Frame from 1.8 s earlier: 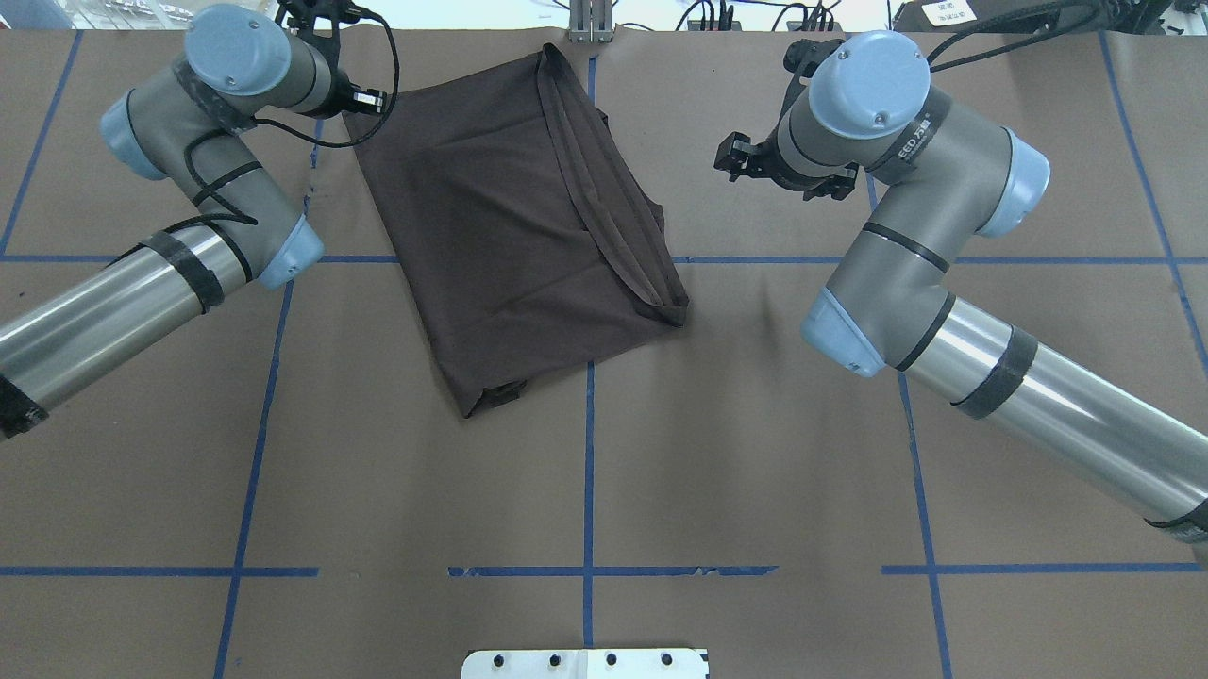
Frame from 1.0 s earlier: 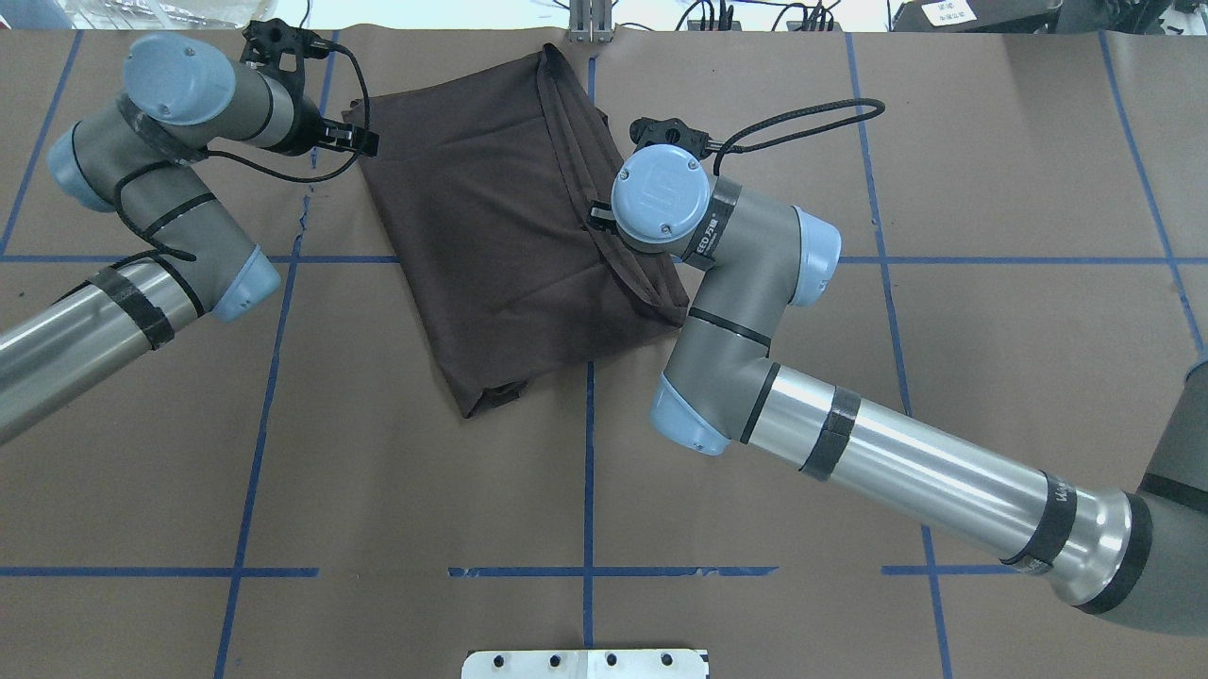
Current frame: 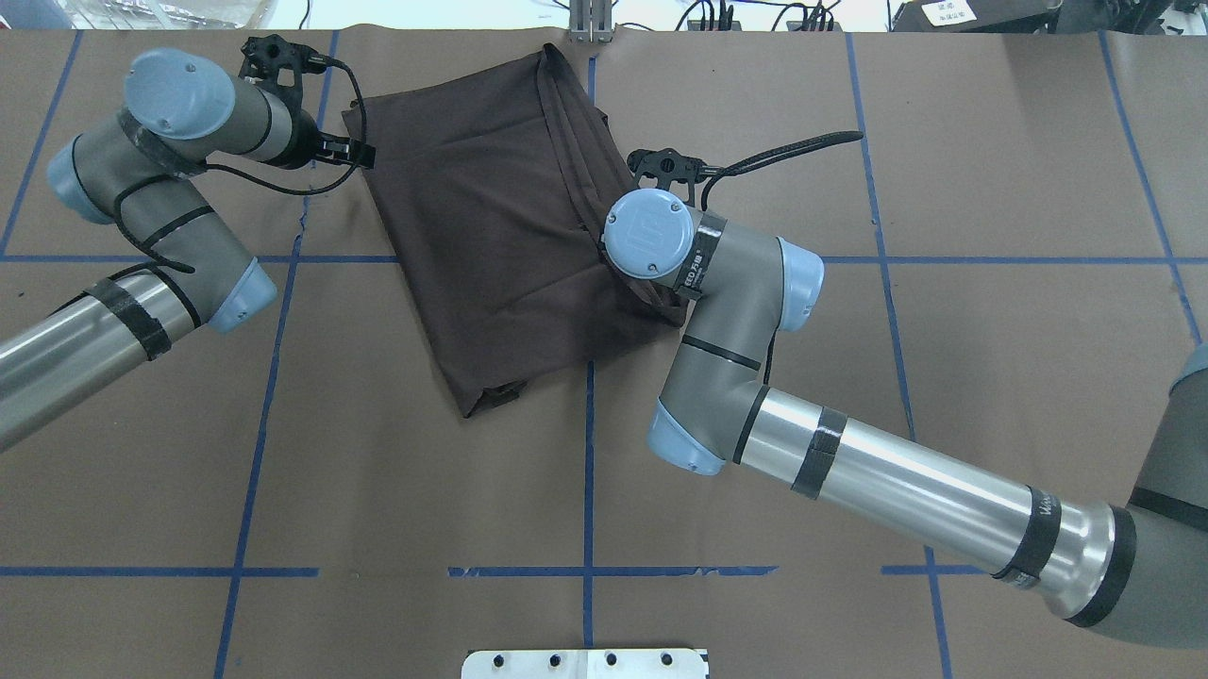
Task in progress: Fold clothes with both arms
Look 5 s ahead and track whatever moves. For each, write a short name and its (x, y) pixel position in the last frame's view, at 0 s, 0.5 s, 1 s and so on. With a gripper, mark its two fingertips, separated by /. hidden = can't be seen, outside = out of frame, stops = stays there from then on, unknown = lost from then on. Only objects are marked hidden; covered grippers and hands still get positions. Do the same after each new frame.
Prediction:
dark brown garment: (517, 221) (517, 221) (517, 221) (517, 221) (523, 236) (539, 259) (615, 323) stops
robot's right gripper: (642, 248)/(672, 253) (644, 249)/(673, 253) (654, 248)/(659, 249) (649, 245)/(651, 246) (655, 266)/(656, 266) (703, 356)/(705, 357) (746, 391)/(756, 393) (722, 415)/(778, 411) (704, 460)/(761, 444) (724, 457)/(738, 451) (729, 453)/(731, 452)

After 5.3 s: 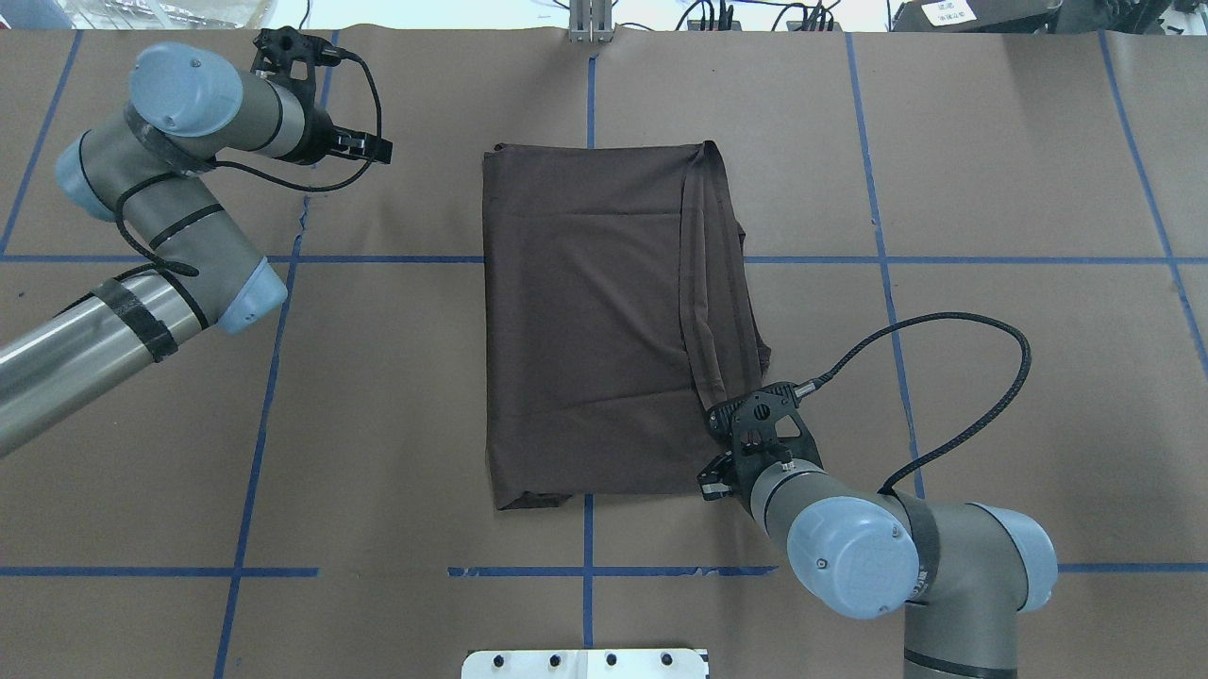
robot's left gripper: (326, 145)/(386, 157) (328, 148)/(388, 160) (331, 150)/(391, 162) (357, 157)/(416, 168) (438, 276)/(496, 269) (484, 419)/(530, 402) (496, 473)/(543, 455) (504, 492)/(546, 474) (512, 500)/(549, 482) (526, 500)/(543, 492) (537, 496)/(539, 495)
robot's right gripper: (734, 447)/(735, 447) (767, 453)/(768, 452) (764, 463)/(782, 462) (747, 416)/(820, 414) (767, 354)/(837, 360) (779, 337)/(847, 347) stops

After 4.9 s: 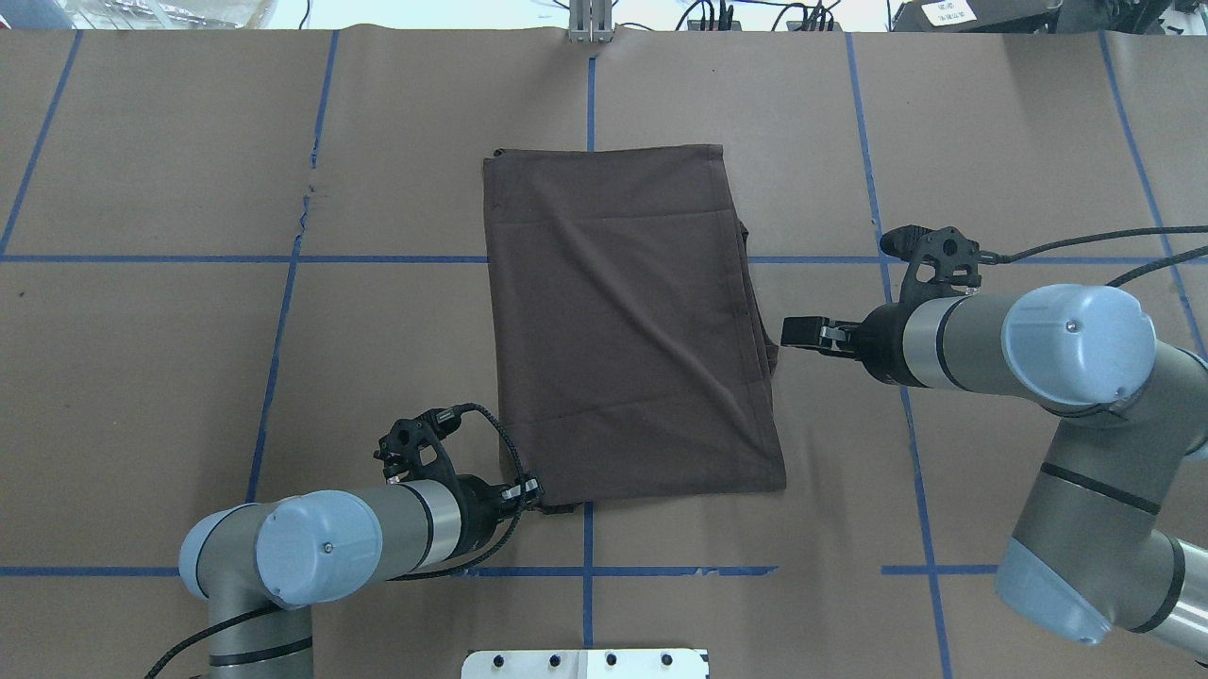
robot's right gripper: (785, 336)/(853, 350) (778, 333)/(837, 353) (750, 358)/(801, 377) (743, 385)/(794, 401) (737, 399)/(785, 413) (726, 401)/(772, 413) (721, 404)/(763, 415) (723, 406)/(765, 417) (726, 403)/(769, 414) (730, 403)/(766, 412) (738, 405)/(758, 410)

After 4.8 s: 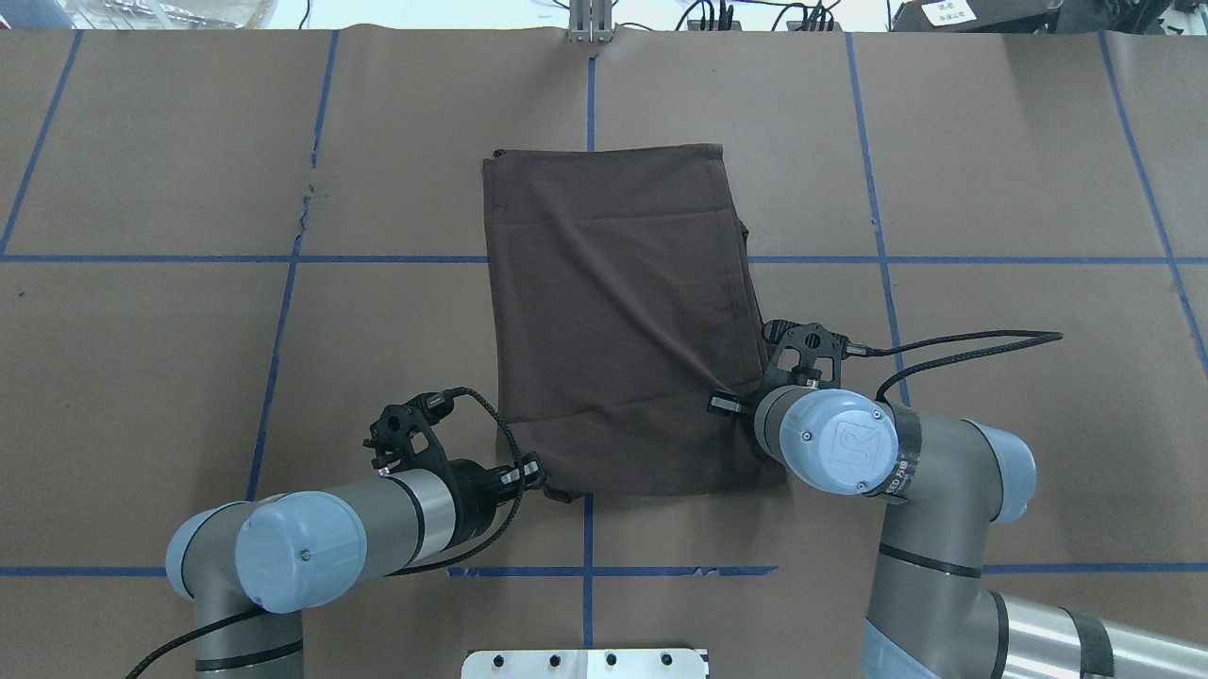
dark brown garment: (629, 326) (627, 326) (623, 330) (614, 372) (616, 417) (619, 407) (622, 383) (624, 371) stops
robot's left gripper: (540, 474)/(542, 473) (540, 472)/(542, 471) (534, 471)/(536, 470) (510, 490)/(513, 489) (469, 514)/(473, 513) (491, 444)/(494, 443) (496, 356)/(499, 356) (503, 331)/(505, 330) (493, 333)/(514, 330) (444, 324)/(510, 326) (433, 320)/(503, 324)
robot's right gripper: (735, 404)/(761, 411) (743, 407)/(746, 407) (734, 404)/(737, 405) (742, 414)/(745, 415) (757, 459)/(761, 460) (733, 408)/(736, 410) (724, 349)/(727, 350) (718, 341)/(721, 342) (705, 330)/(736, 338) (661, 323)/(733, 336) (625, 377)/(699, 379)

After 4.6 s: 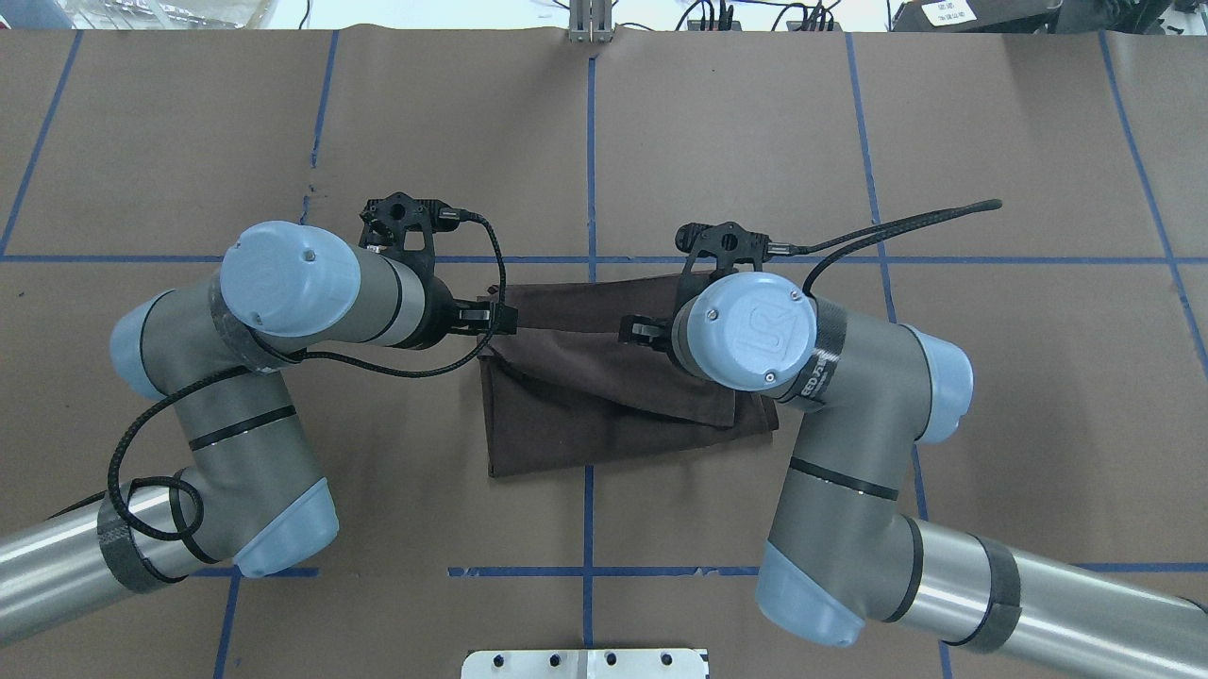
robot's left gripper: (436, 321)/(506, 325) (432, 320)/(503, 324) (433, 320)/(503, 323) (433, 319)/(503, 323) (432, 319)/(502, 323) (431, 316)/(501, 319) (431, 316)/(501, 319) (432, 315)/(502, 319) (434, 320)/(504, 322) (459, 350)/(519, 340) (484, 359)/(518, 350)
robot's right gripper: (645, 338)/(719, 349) (621, 383)/(695, 383) (618, 399)/(688, 394) (616, 408)/(685, 402) (604, 408)/(675, 404) (609, 411)/(678, 407) (620, 392)/(689, 388) (650, 323)/(718, 316) (645, 241)/(713, 235) (648, 215)/(717, 210) (649, 211)/(720, 206)

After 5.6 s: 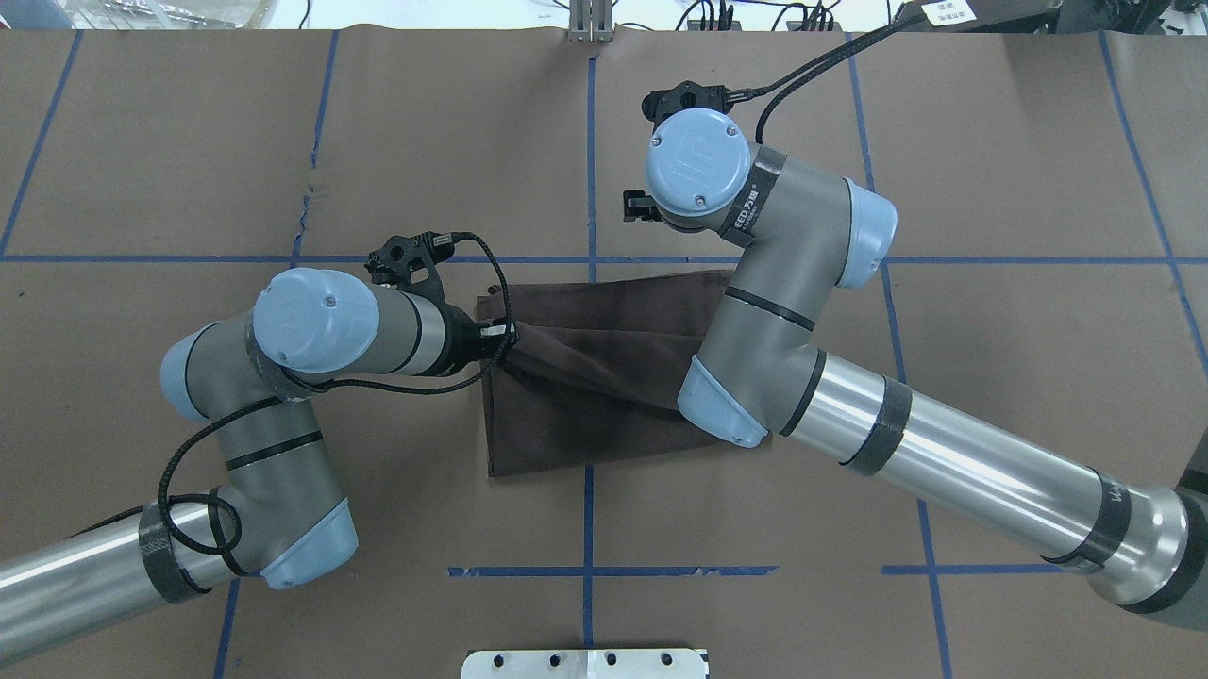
robot's left gripper: (502, 348)/(502, 348) (500, 307)/(501, 307) (486, 289)/(488, 288) (436, 262)/(491, 253) (404, 252)/(469, 247) (402, 252)/(467, 247) (402, 252)/(467, 246) (397, 254)/(462, 249) stops
robot's right gripper: (653, 213)/(724, 208) (664, 217)/(735, 212) (663, 219)/(735, 214) (629, 259)/(703, 253) (611, 346)/(677, 334) (624, 382)/(677, 363) (633, 393)/(676, 375) (639, 396)/(678, 379) (682, 359)/(684, 358) (710, 283)/(712, 283) (676, 254)/(704, 244)

